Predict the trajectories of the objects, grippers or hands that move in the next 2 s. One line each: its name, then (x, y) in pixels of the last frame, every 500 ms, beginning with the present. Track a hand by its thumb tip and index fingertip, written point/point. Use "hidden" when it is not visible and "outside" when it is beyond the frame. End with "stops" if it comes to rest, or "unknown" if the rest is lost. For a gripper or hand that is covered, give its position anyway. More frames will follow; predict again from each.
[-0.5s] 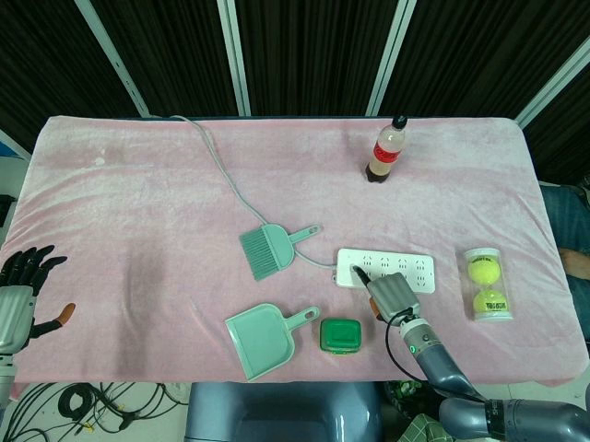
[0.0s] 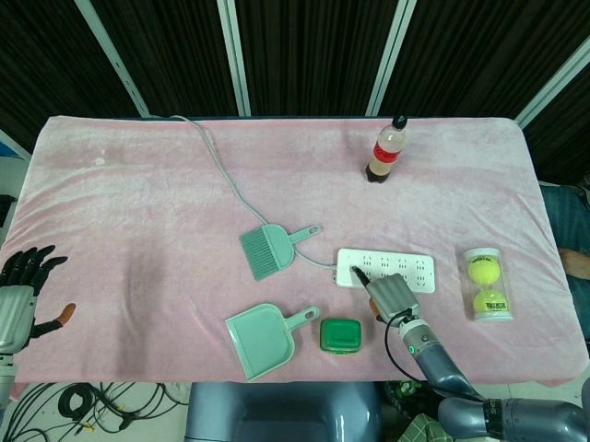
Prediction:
right robot hand: (371, 300)/(353, 267) (370, 301)/(352, 268) (370, 301)/(352, 268) (370, 298)/(352, 265) (390, 294)/(377, 247)

